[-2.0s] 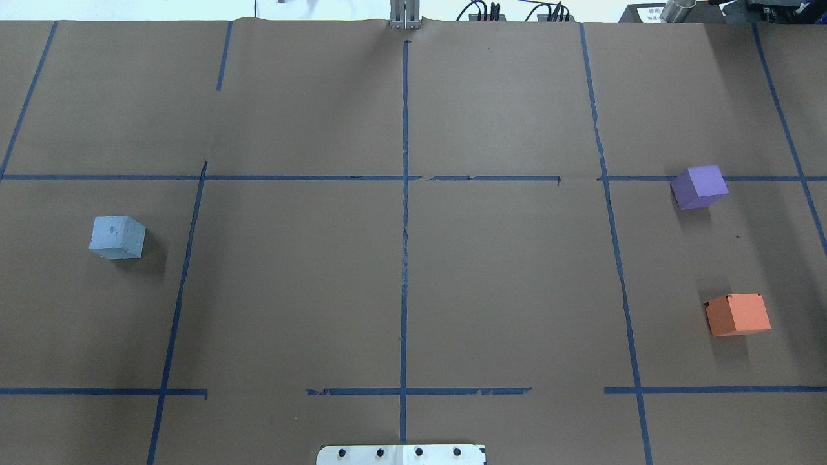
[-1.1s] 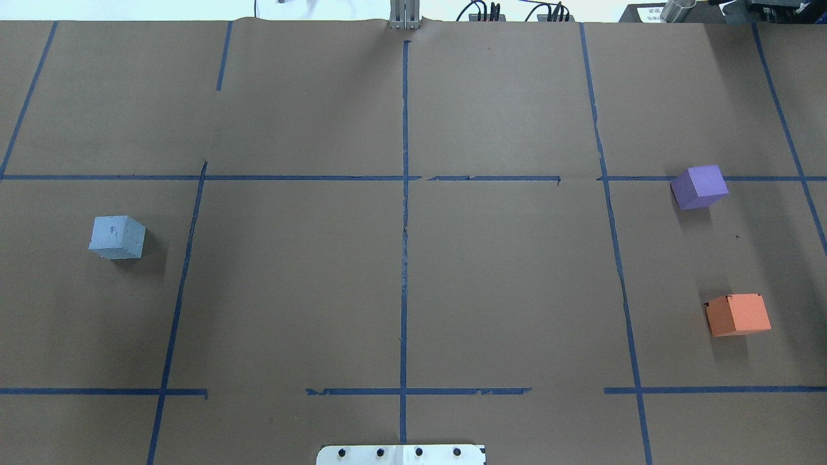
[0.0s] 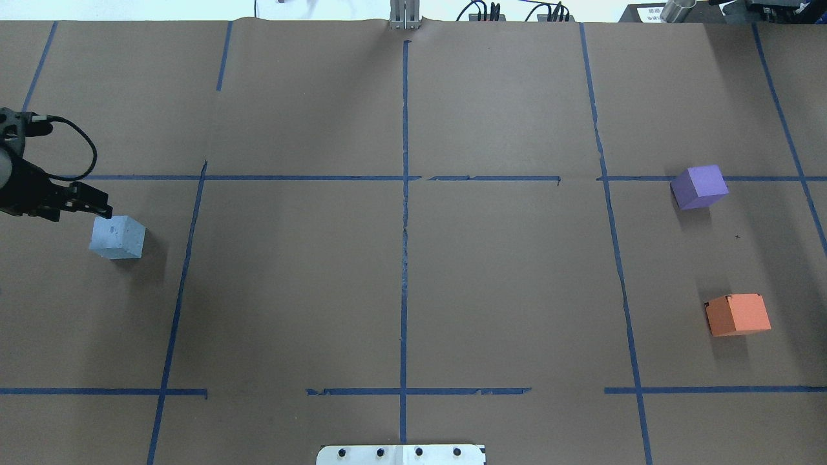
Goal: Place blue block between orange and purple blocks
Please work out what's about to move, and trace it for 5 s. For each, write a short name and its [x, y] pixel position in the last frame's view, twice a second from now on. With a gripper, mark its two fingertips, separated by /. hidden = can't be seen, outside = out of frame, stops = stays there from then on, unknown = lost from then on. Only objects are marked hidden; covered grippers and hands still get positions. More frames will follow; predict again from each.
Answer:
light blue block: [118, 238] [118, 238] [126, 233] [150, 220] [255, 201] [375, 219] [404, 231] stops
robot's left gripper: [62, 217]/[111, 214] [92, 237]/[140, 236] [101, 239]/[146, 238] [141, 221]/[168, 220] [244, 200]/[270, 200] [365, 219]/[391, 217] [382, 231]/[422, 229] [363, 209]/[413, 207] [183, 147]/[240, 157] outside outside
robot's right gripper: outside outside outside outside outside outside outside outside outside outside [714, 117]/[763, 113]

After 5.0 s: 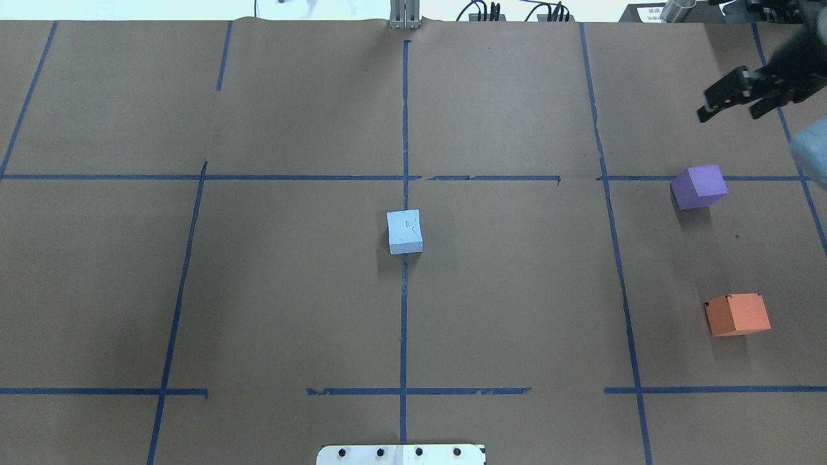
light blue block: [404, 231] [404, 231] [404, 231] [404, 231] [405, 231] [413, 222] [491, 177] [611, 181] [702, 221] [725, 242] [720, 242]
robot's right gripper: [696, 118]/[745, 114] [499, 151]/[553, 151] [393, 199]/[446, 198] [379, 222]/[428, 218] [385, 238]/[430, 233] [396, 227]/[425, 225] [470, 176]/[498, 176] [604, 183]/[633, 180] [686, 228]/[715, 224] [712, 248]/[740, 247] [701, 245]/[729, 245]

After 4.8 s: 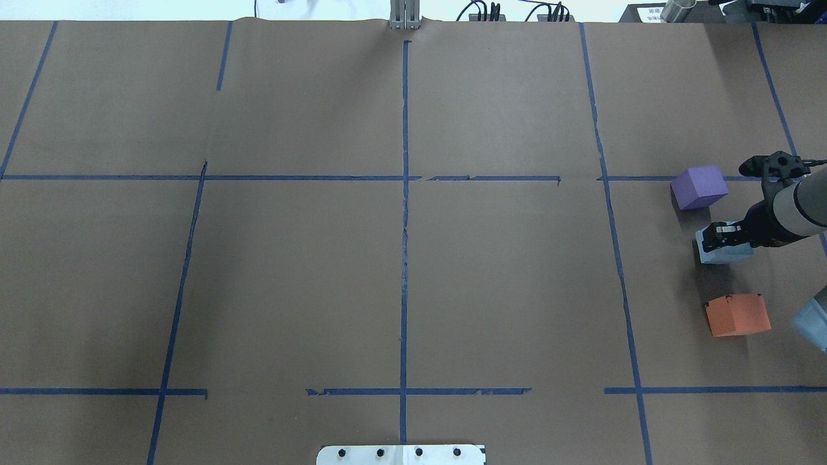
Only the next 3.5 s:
robot's right gripper: [706, 246]/[733, 246] [696, 243]/[738, 242] [775, 219]/[822, 213] outside outside outside stops

